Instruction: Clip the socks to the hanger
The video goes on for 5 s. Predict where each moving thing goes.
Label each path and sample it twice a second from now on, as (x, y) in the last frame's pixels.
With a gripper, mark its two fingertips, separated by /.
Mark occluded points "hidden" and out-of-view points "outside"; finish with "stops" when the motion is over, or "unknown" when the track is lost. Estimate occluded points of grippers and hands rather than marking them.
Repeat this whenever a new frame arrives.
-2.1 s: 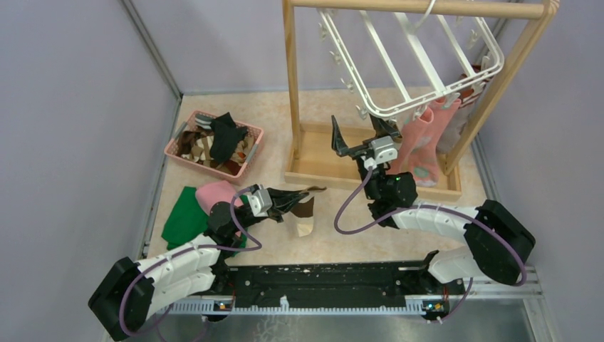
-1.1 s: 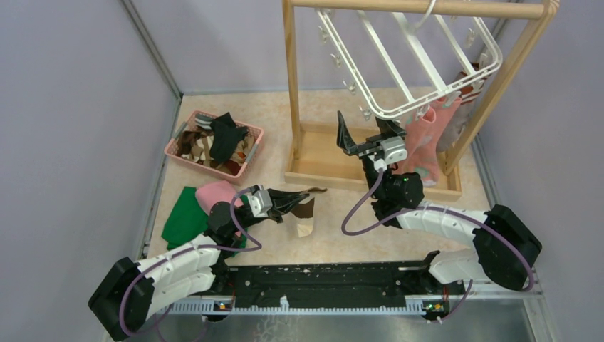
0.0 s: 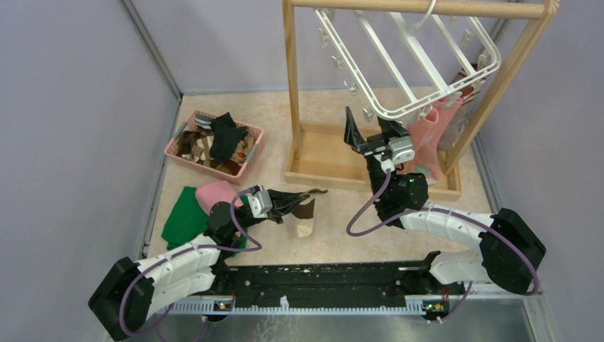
brown and cream striped sock: (306, 213) (306, 213) (306, 213) (306, 214) (307, 214) (308, 213) (310, 212) (310, 210) (317, 199) (326, 185) (336, 168)
robot's left gripper: (309, 194)/(309, 194) (309, 195)/(309, 195) (309, 195)/(309, 195) (310, 196)/(310, 196) (311, 196)/(311, 196) (311, 196)/(311, 196) (313, 193)/(313, 193) (314, 193)/(314, 193) (324, 178)/(324, 178) (330, 164)/(330, 164) (338, 148)/(338, 148)
robot's right gripper: (349, 105)/(375, 98) (352, 104)/(376, 99) (357, 102)/(373, 99) (355, 103)/(377, 98) (361, 101)/(372, 99) (361, 101)/(372, 99) (359, 102)/(380, 97) (370, 100)/(377, 99) (373, 99)/(379, 99) (381, 79)/(384, 80) (381, 82)/(383, 84)

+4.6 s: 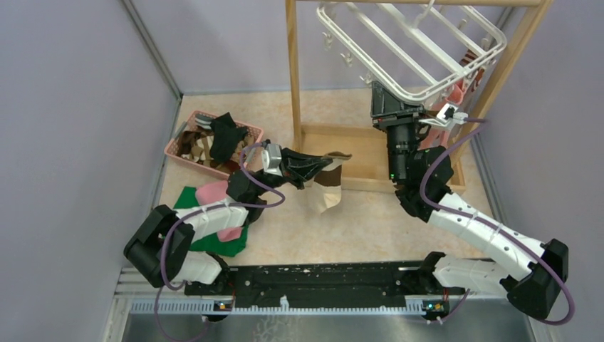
brown and cream striped sock: (328, 180) (339, 164) (349, 155) (350, 153) (353, 151) (359, 151) stops
robot's left gripper: (332, 158)/(332, 158) (340, 140)/(340, 140) (350, 130)/(350, 130) (351, 129)/(351, 129) (356, 126)/(356, 126) (359, 125)/(359, 125) (359, 128)/(359, 128) (360, 128)/(360, 128) (362, 124)/(362, 124) (362, 125)/(362, 125) (363, 130)/(363, 130)
robot's right gripper: (377, 82)/(379, 84) (379, 84)/(380, 86) (381, 83)/(383, 86) (382, 91)/(384, 93) (386, 92)/(388, 94) (386, 92)/(388, 94) (389, 93)/(391, 94) stops

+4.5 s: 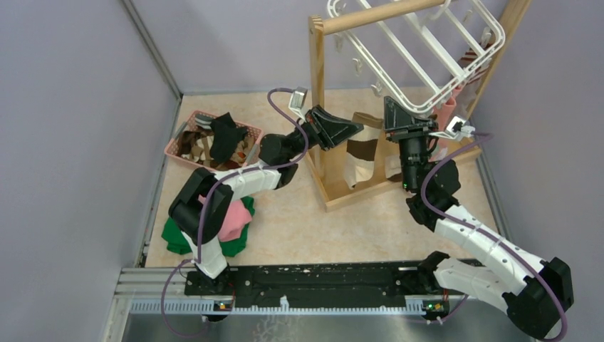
brown and cream striped sock: (362, 149) (362, 151) (361, 153) (356, 160) (352, 168) (346, 178) (342, 187) (341, 189) (343, 186) (345, 182) (351, 180)
robot's left gripper: (362, 124)/(362, 124) (362, 130)/(362, 130) (365, 129)/(365, 129) (365, 130)/(365, 130) (359, 143)/(359, 143) (351, 165)/(351, 165) (342, 172)/(342, 172) (348, 179)/(348, 179) (350, 174)/(350, 174) (349, 163)/(349, 163) (349, 161)/(349, 161)
robot's right gripper: (388, 97)/(391, 98) (390, 96)/(392, 98) (391, 96)/(393, 97) (386, 105)/(400, 107) (381, 130)/(403, 125) (371, 168)/(397, 151) (360, 192)/(381, 170) (355, 189)/(368, 170) (356, 187)/(367, 169) (356, 182)/(367, 165) (356, 175)/(363, 161)

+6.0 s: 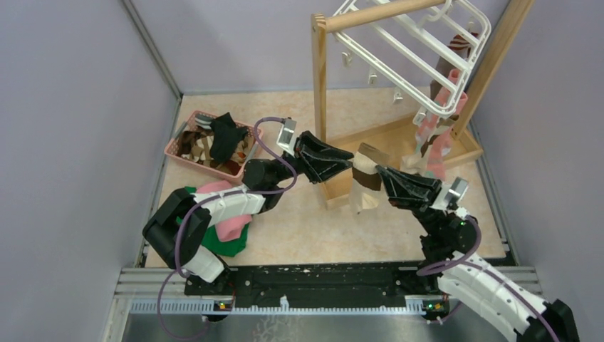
brown and cream striped sock: (367, 177) (393, 180) (397, 181) stops
robot's left gripper: (352, 153)/(351, 161) (360, 131)/(359, 163) (397, 132)/(397, 155) (404, 116)/(408, 139) (417, 104)/(422, 127) (422, 100)/(427, 122) (424, 101)/(429, 122) (425, 102)/(428, 123) (426, 99)/(429, 119) (426, 100)/(428, 118) (424, 103)/(424, 109)
robot's right gripper: (379, 163)/(380, 162) (404, 164)/(405, 164) (408, 166)/(409, 166) stops

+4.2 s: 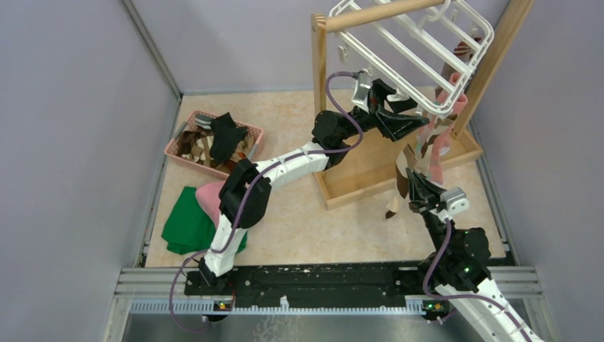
brown and cream striped sock: (401, 181) (401, 181) (401, 181) (398, 173) (390, 166) (387, 165) (386, 163) (388, 160) (392, 158) stops
robot's left gripper: (426, 100)/(428, 118) (425, 101)/(426, 114) (423, 103)/(423, 109) (420, 102)/(420, 108) (415, 101)/(414, 107) (415, 104)/(414, 109) stops
robot's right gripper: (409, 166)/(410, 166) (408, 166)/(410, 166) (408, 167)/(409, 166) (407, 159)/(408, 158) (397, 149)/(398, 149) (400, 139)/(401, 138) (395, 140)/(396, 140) (397, 136)/(398, 136) (401, 133)/(402, 133) (405, 131)/(406, 130) (406, 130)/(407, 130)

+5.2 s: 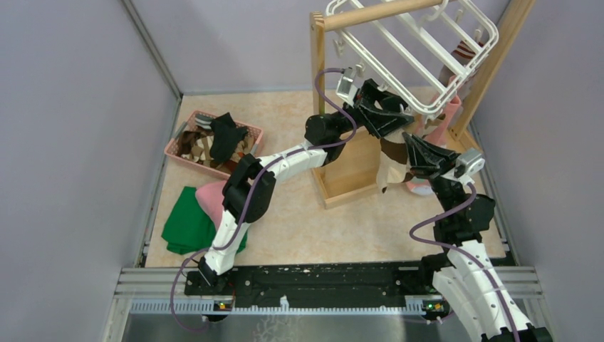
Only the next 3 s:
robot's left gripper: (415, 101)/(411, 115) (405, 114)/(404, 133) (379, 135)/(384, 154) (339, 164)/(348, 188) (291, 167)/(308, 181) (280, 164)/(299, 175) (276, 163)/(296, 175)
robot's right gripper: (406, 130)/(407, 129) (408, 137)/(422, 130) (404, 157)/(425, 148) (394, 169)/(419, 166) (418, 167)/(439, 180) (428, 167)/(449, 183) (437, 163)/(459, 181)

